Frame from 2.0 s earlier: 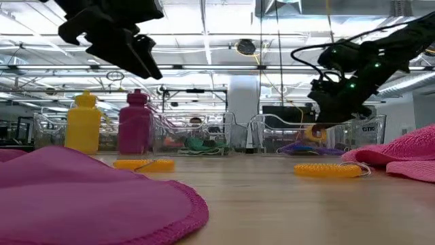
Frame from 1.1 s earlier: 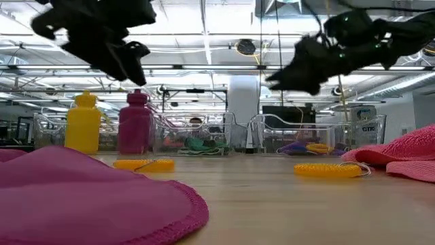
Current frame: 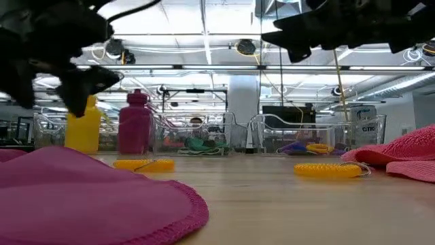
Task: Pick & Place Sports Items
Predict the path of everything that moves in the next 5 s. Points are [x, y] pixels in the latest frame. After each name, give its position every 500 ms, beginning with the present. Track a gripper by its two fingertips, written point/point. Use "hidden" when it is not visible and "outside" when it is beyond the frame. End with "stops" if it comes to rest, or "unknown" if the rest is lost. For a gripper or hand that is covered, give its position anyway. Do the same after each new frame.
left gripper: [29, 108]/[79, 116] [82, 41]/[120, 59] outside outside outside outside outside outside outside outside outside
right gripper: [273, 23]/[261, 37] [272, 23]/[261, 35] [271, 22]/[261, 35] [274, 31]/[264, 42] [276, 35]/[266, 47] stops

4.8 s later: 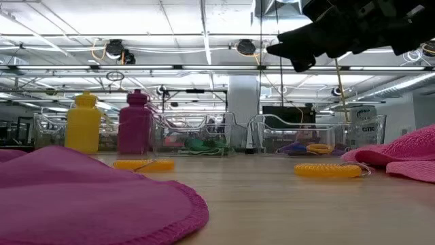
bright pink water bottle: hidden hidden [37, 53] [75, 59] [105, 66] [100, 80] [91, 91] [87, 104] [95, 113] [102, 117] [103, 117]
left gripper: outside outside outside outside [91, 27]/[95, 26] [94, 44]/[98, 43] [88, 56]/[93, 55] [88, 69]/[92, 68] [99, 78]/[103, 78] [106, 83]/[110, 82] [106, 83]/[110, 82]

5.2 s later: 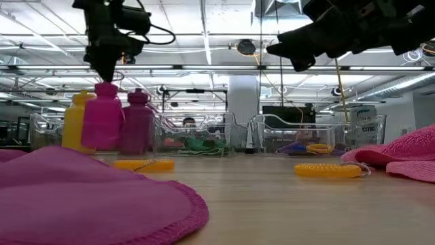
orange coil bracelet: hidden hidden hidden hidden hidden hidden hidden hidden hidden [75, 131] [124, 77]
left gripper: [106, 83]/[110, 82] [105, 83]/[111, 82] [100, 77]/[105, 76] [86, 70]/[92, 69] [80, 73]/[84, 69] outside outside outside outside [70, 129]/[74, 126] [115, 77]/[119, 74]
right gripper: [277, 36]/[266, 49] [277, 36]/[266, 49] [277, 36]/[266, 49] [277, 36]/[266, 49] [277, 36]/[267, 49] [277, 37]/[267, 50] [278, 37]/[268, 50] [284, 36]/[273, 49] [289, 35]/[278, 49] [290, 38]/[281, 51] [246, 48]/[242, 62]

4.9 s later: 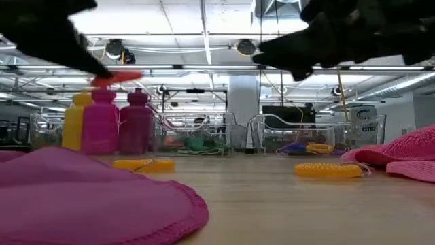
orange coil bracelet: [117, 78] [150, 76] [163, 75] [163, 77] [171, 79] [189, 78] [233, 77] [291, 101] [322, 131] [330, 140] [330, 144]
left gripper: [108, 78]/[112, 75] [143, 76]/[147, 72] [157, 76]/[161, 71] [161, 77]/[165, 72] [158, 74]/[162, 70] [141, 65]/[145, 61] [132, 69]/[136, 65] [138, 90]/[143, 86] [144, 101]/[148, 98] stops
right gripper: [258, 46]/[252, 59] [197, 57]/[199, 73] [173, 65]/[177, 77] [173, 69]/[177, 76] [180, 69]/[184, 76] [196, 68]/[199, 74] [235, 68]/[237, 72] [289, 93]/[291, 96] [318, 122]/[321, 124] [318, 119]/[321, 122] [299, 95]/[301, 100]

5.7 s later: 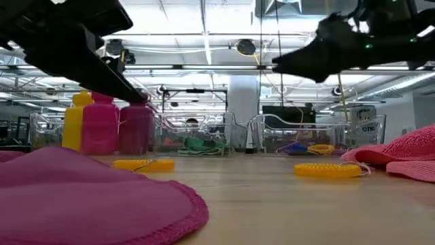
yellow coil bracelet: [143, 165] [143, 165] [139, 164] [127, 163] [125, 151] [153, 108] [161, 91] [160, 80] [163, 73] [172, 77] [177, 77]
left gripper: [140, 103]/[147, 99] [145, 149]/[154, 145] [141, 161]/[153, 157] [134, 161]/[146, 158] [137, 148]/[144, 145] [159, 103]/[165, 98] [167, 85]/[171, 80] [166, 75]/[170, 70] [168, 70]/[172, 64] [175, 71]/[179, 66] [186, 72]/[190, 67]
right gripper: [272, 61]/[273, 69] [283, 42]/[275, 51] [283, 42]/[275, 50] [283, 42]/[275, 50] [280, 41]/[273, 50] [255, 41]/[250, 51] [189, 62]/[192, 73] [176, 71]/[182, 81] [175, 62]/[180, 73] [177, 61]/[181, 72] [181, 68]/[186, 77]

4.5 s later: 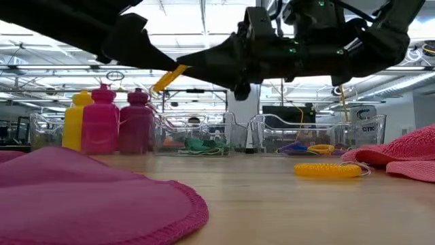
yellow coil bracelet: [171, 77] [177, 77] [178, 78] [181, 80] [189, 85] [203, 78] [279, 88] [310, 123] [286, 146] [283, 148] [282, 150]
left gripper: [175, 71]/[179, 66] [186, 72]/[189, 67] [189, 73]/[193, 67] [185, 68]/[188, 62] [147, 41]/[151, 35] [132, 48]/[137, 43] [138, 47]/[142, 41] [142, 68]/[147, 63] [141, 68]/[146, 63] [119, 96]/[133, 94] [95, 126]/[120, 127]
right gripper: [177, 61]/[181, 72] [181, 68]/[186, 77] [182, 69]/[187, 77] [182, 71]/[187, 78] [184, 78]/[187, 82] [203, 71]/[206, 75] [274, 84]/[277, 87] [304, 118]/[307, 122] [281, 115]/[285, 122] [285, 86]/[281, 97] [290, 56]/[279, 71]

